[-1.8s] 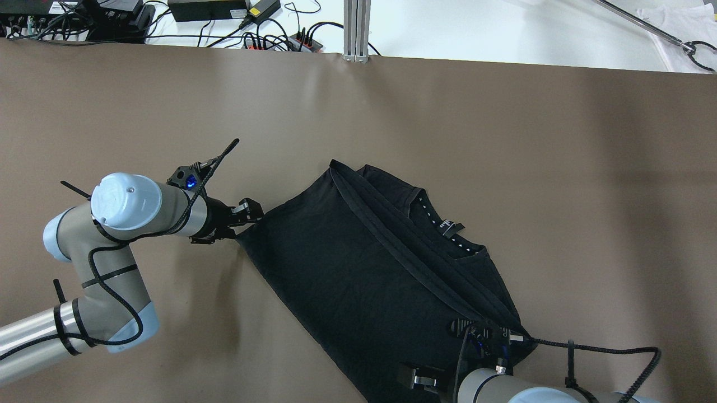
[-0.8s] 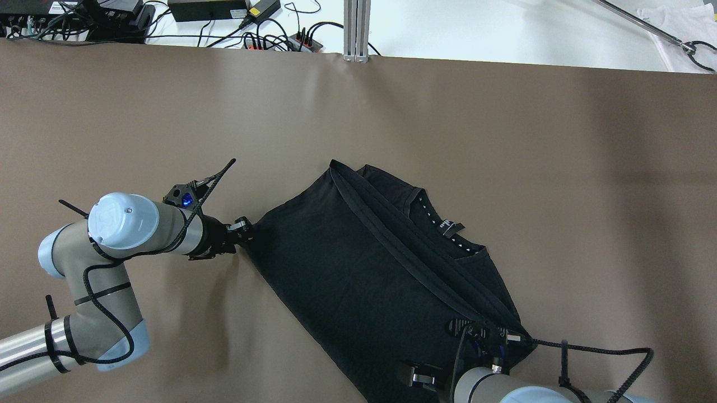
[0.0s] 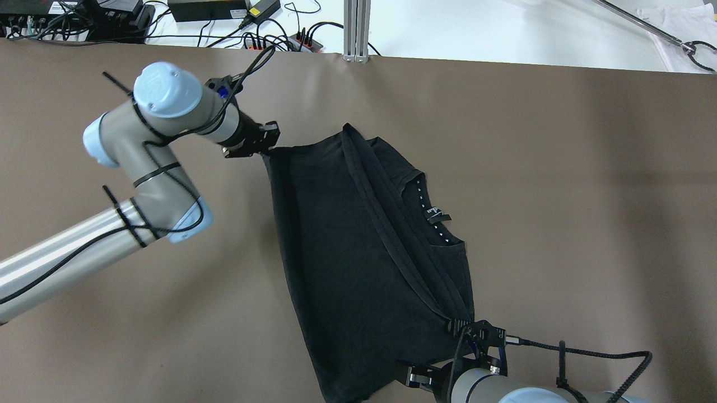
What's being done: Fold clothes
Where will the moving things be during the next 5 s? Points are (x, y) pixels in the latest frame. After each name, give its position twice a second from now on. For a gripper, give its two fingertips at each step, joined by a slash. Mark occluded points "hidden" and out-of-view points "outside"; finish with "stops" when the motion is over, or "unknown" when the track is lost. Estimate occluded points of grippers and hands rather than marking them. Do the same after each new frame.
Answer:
black T-shirt: (363, 260) (362, 231) (358, 213) (357, 210) (356, 209) (356, 209) (356, 209) (359, 212) (365, 216) (370, 220) (376, 228)
robot's left gripper: (264, 163)/(265, 163) (300, 101)/(300, 101) (314, 82)/(314, 82) (300, 83)/(313, 80) (249, 116)/(283, 107) (243, 124)/(276, 115) (239, 126)/(272, 117) (239, 127)/(272, 118) (240, 127)/(274, 118) (242, 128)/(275, 117) (245, 131)/(278, 121)
robot's right gripper: (405, 368)/(452, 379) (402, 364)/(449, 375) (402, 358)/(449, 369) (399, 348)/(445, 360) (395, 318)/(428, 320) (392, 295)/(407, 291) (391, 291)/(405, 287) (395, 290)/(405, 287) (403, 284)/(403, 283) (438, 309)/(438, 309) (449, 342)/(458, 341)

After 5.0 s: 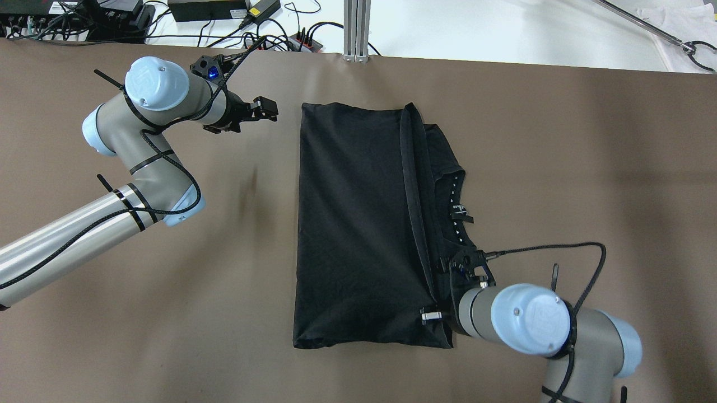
black T-shirt: (376, 228) (390, 253) (390, 253) (390, 253) (390, 253) (390, 253) (390, 253) (390, 253) (390, 253) (403, 267) (404, 269)
robot's left gripper: (245, 131)/(278, 121) (245, 132)/(278, 121) (246, 133)/(279, 122) (248, 136)/(280, 125) (248, 136)/(281, 125) (250, 138)/(283, 126) (252, 138)/(285, 126) (254, 138)/(286, 127) stops
robot's right gripper: (449, 342)/(460, 340) (444, 337)/(471, 334) (448, 338)/(464, 336) (457, 338)/(457, 338) (471, 349)/(472, 349) (441, 345)/(462, 345) (443, 345)/(462, 345) (453, 344)/(453, 344) (481, 345)/(481, 345) (495, 362)/(496, 362) (472, 349)/(505, 352)

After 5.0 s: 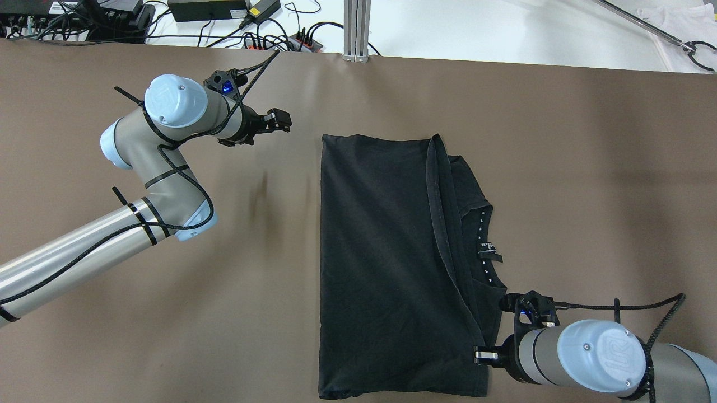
robot's right gripper: (470, 347)/(505, 351) (447, 292)/(488, 295) (449, 281)/(489, 282) (453, 272)/(493, 271) (482, 265)/(522, 262) (488, 259)/(527, 255) (441, 235)/(480, 235) (445, 213)/(482, 213) (473, 205)/(510, 204) (447, 201)/(484, 210) (456, 265)/(493, 285)

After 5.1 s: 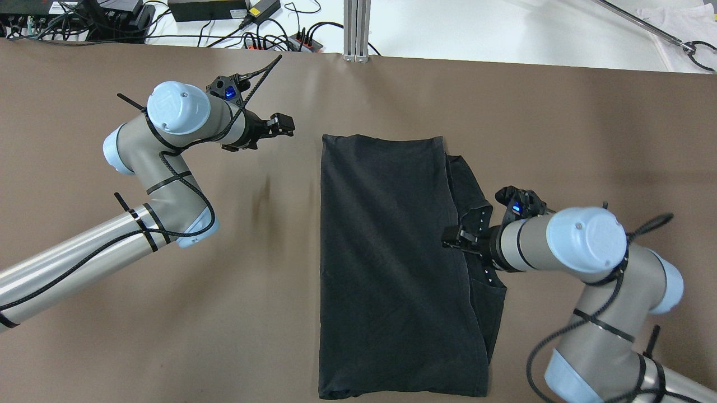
black T-shirt: (404, 269) (404, 269) (404, 269) (404, 269) (404, 269) (404, 269) (398, 269) (391, 269) stops
robot's left gripper: (259, 145)/(292, 132) (263, 147)/(296, 134) (268, 150)/(301, 138) (271, 151)/(304, 139) (274, 154)/(307, 141) (272, 156)/(305, 144) (267, 164)/(299, 151) (258, 234)/(294, 216) (275, 320)/(310, 300) (288, 365)/(309, 353) (281, 376)/(303, 364)
robot's right gripper: (463, 283)/(501, 304) (470, 337)/(500, 361) (468, 358)/(494, 381) (470, 366)/(492, 385) (471, 370)/(488, 385) (472, 374)/(479, 380) (446, 373)/(449, 376) (437, 378)/(440, 381) stops

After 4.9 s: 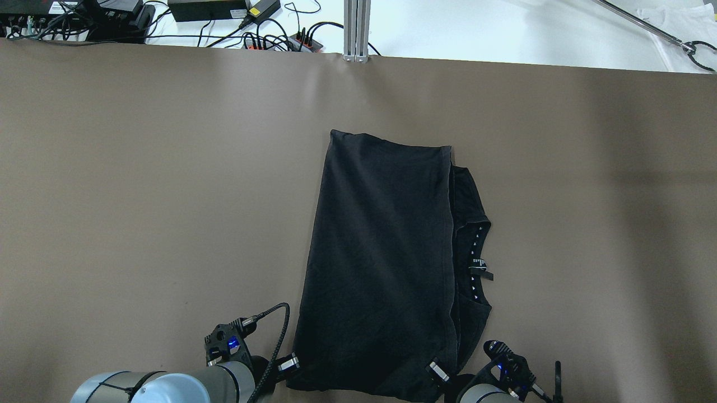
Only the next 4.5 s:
black T-shirt: (390, 269) (390, 269) (390, 269) (394, 243) (392, 224) (389, 206) (387, 188) stops
robot's left gripper: (282, 374)/(303, 362) (284, 381)/(302, 372) (295, 377)/(296, 376) (300, 325)/(301, 324) (312, 192)/(313, 191) (328, 131)/(329, 130) (315, 112)/(327, 102) (288, 103)/(320, 83) (157, 94)/(194, 99) outside/(42, 85)
robot's right gripper: (441, 379)/(444, 382) (441, 378)/(444, 382) (440, 377)/(443, 381) (439, 328)/(442, 332) (450, 219)/(453, 222) (452, 172)/(456, 175) (452, 115)/(475, 127) (468, 110)/(503, 120) (582, 103)/(621, 90) outside

